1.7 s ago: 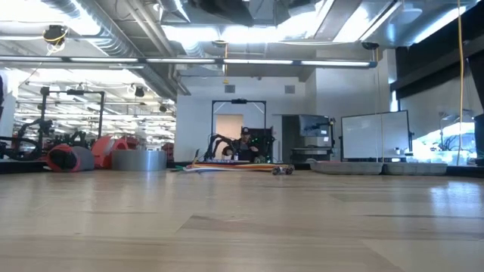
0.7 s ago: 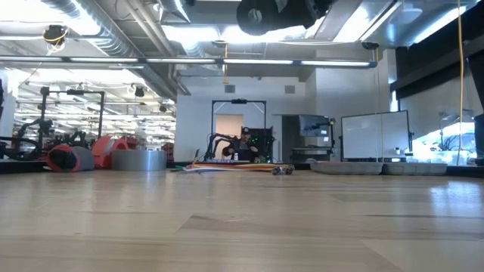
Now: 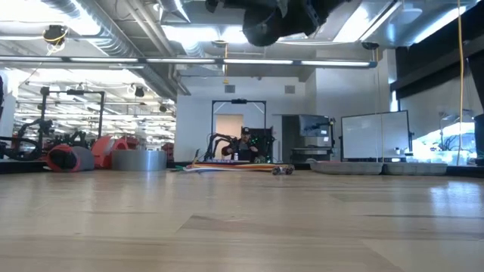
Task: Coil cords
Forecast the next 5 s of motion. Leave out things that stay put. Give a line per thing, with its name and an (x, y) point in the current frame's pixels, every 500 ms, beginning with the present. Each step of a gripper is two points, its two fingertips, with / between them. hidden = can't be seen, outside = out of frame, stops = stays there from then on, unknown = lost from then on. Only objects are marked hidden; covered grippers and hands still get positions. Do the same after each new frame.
black spool: (262, 26) (268, 76) (274, 125) (270, 137) (267, 149) (263, 162) (255, 168) stops
blue cord: (262, 26) (268, 76) (274, 125) (270, 137) (266, 149) (262, 161) (256, 169) stops
robot's left gripper: (272, 8)/(274, 7) (262, 16)/(266, 13) (246, 66)/(249, 65) (236, 84)/(238, 85) (236, 85)/(239, 85) (237, 84)/(239, 85) (236, 85)/(239, 85) (237, 85)/(240, 86) (248, 125)/(252, 128) (260, 149)/(261, 150) (254, 154)/(254, 154)
robot's right gripper: (272, 36)/(272, 36) (287, 66)/(287, 66) (287, 127)/(287, 127) (281, 167)/(280, 165) (272, 164)/(272, 162) (273, 160)/(272, 158) (283, 165)/(281, 155) (330, 152)/(323, 147) (310, 142)/(307, 139) stops

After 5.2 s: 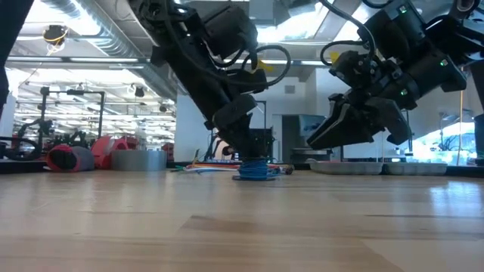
black spool: (254, 168) (253, 168) (252, 168) (252, 168) (252, 168) (251, 168) (249, 168) (255, 145) (261, 123) (262, 102) (258, 82)
blue cord: (256, 169) (254, 169) (253, 169) (253, 169) (253, 169) (252, 169) (250, 169) (257, 148) (264, 126) (265, 106) (262, 87)
robot's left gripper: (254, 159)/(254, 159) (254, 161)/(254, 161) (254, 161)/(254, 161) (254, 161)/(254, 161) (257, 149)/(258, 149) (249, 139)/(247, 146) (243, 153)/(241, 163) (242, 157)/(241, 165) (250, 131)/(250, 132) (249, 76)/(249, 76) (249, 71)/(249, 71)
robot's right gripper: (312, 144)/(309, 141) (311, 143)/(308, 140) (295, 134)/(293, 132) (284, 157)/(281, 152) (288, 162)/(285, 156) (290, 165)/(287, 159) (289, 164)/(286, 158) (288, 163)/(285, 157) (292, 144)/(290, 139) (298, 81)/(300, 80) (295, 103)/(295, 101)

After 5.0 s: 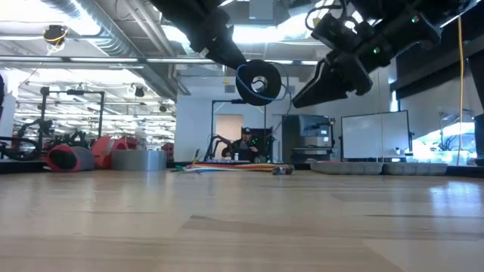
black spool: (258, 82) (257, 84) (253, 79) (240, 46) (250, 47) (250, 47) (254, 47) (260, 32) (255, 39) stops
blue cord: (262, 87) (261, 87) (256, 82) (250, 68) (270, 82) (271, 82) (259, 84) (265, 79) (280, 77) (280, 78) (276, 81)
robot's left gripper: (249, 71)/(249, 71) (248, 73)/(248, 73) (246, 73)/(246, 73) (231, 36)/(231, 36) (239, 36)/(239, 36) (240, 37)/(240, 37) (236, 45)/(236, 45) (250, 24)/(250, 23) (244, 30)/(244, 30) (242, 35)/(242, 35) (242, 35)/(242, 35)
robot's right gripper: (295, 103)/(295, 101) (289, 95)/(289, 94) (276, 51)/(275, 51) (314, 114)/(314, 113) (303, 79)/(303, 77) (284, 86)/(284, 83) (283, 54)/(283, 54) (291, 98)/(290, 97) (322, 86)/(324, 79) (296, 68)/(297, 64) (290, 60)/(290, 60)

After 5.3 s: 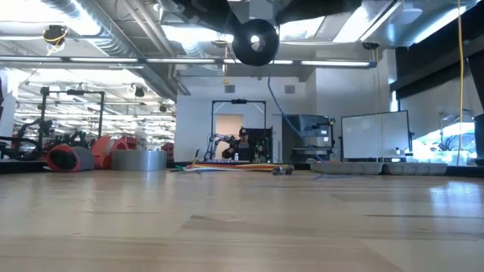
black spool: (255, 42) (249, 46) (235, 56) (231, 51) (228, 52) (200, 83) (203, 61) (211, 42) (213, 42) stops
blue cord: (274, 83) (285, 72) (298, 75) (304, 85) (299, 89) (306, 82) (302, 109) (279, 144) (271, 155) (271, 154) (282, 140)
robot's left gripper: (244, 35)/(244, 35) (243, 26)/(243, 26) (216, 71)/(216, 71) (226, 38)/(226, 38) (225, 37)/(225, 37) (193, 77)/(193, 77) (195, 53)/(195, 53) (202, 32)/(202, 32) (203, 33)/(203, 33) stops
robot's right gripper: (276, 27)/(276, 27) (324, 71)/(324, 71) outside (329, 76)/(329, 76) (344, 32)/(344, 32) outside (331, 51)/(330, 51) (356, 99)/(354, 95) (269, 45)/(274, 47) (242, 101)/(248, 100) (256, 92)/(256, 92)

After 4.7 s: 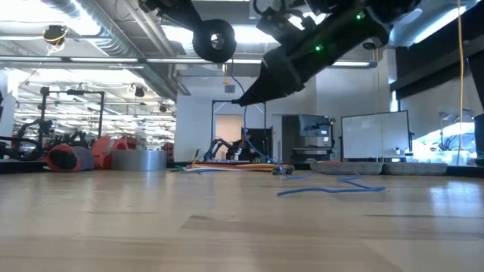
black spool: (214, 41) (216, 43) (232, 36) (223, 37) (214, 38) (209, 39) (203, 40) (206, 31) (220, 6) hidden hidden
blue cord: (271, 154) (289, 131) (321, 126) (331, 127) (339, 127) (340, 129) (341, 131) (342, 143) (344, 171) (343, 176) (341, 175)
robot's left gripper: (205, 31)/(205, 31) (207, 35)/(207, 35) (222, 30)/(222, 30) (209, 24)/(209, 24) (210, 21)/(210, 21) (174, 67)/(174, 67) (170, 81)/(170, 81) (195, 26)/(195, 26) (206, 10)/(206, 10) outside outside
robot's right gripper: (243, 103)/(247, 101) (268, 55)/(268, 55) (270, 37)/(270, 37) (304, 8)/(304, 8) (306, 33)/(305, 33) outside outside outside (301, 30)/(301, 33) (239, 1)/(240, 7) (227, 13)/(229, 18)

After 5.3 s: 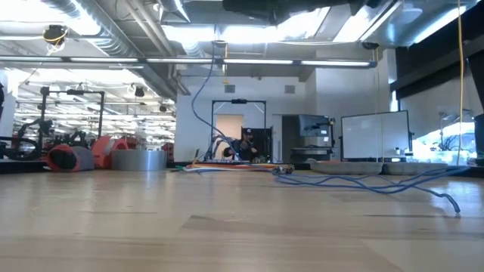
black spool: hidden hidden (229, 0) (222, 13) hidden (219, 6) (221, 14) (222, 23) (224, 25) (225, 16) (227, 8)
blue cord: (340, 175) (340, 175) (340, 175) (354, 174) (354, 179) (352, 177) (339, 177) (325, 177) (318, 177) stops
robot's left gripper: outside outside outside (210, 8)/(211, 8) outside (211, 3)/(211, 3) (200, 24)/(200, 24) (210, 27)/(210, 27) (214, 25)/(214, 25) (214, 25)/(214, 25) (219, 10)/(219, 10)
robot's right gripper: (226, 7)/(227, 9) (253, 4)/(253, 4) (251, 0)/(251, 0) outside (280, 21)/(280, 21) (294, 27)/(296, 25) (295, 40)/(296, 39) (239, 6)/(243, 12) (211, 8)/(216, 14) (207, 21)/(213, 25) (212, 41)/(212, 41)

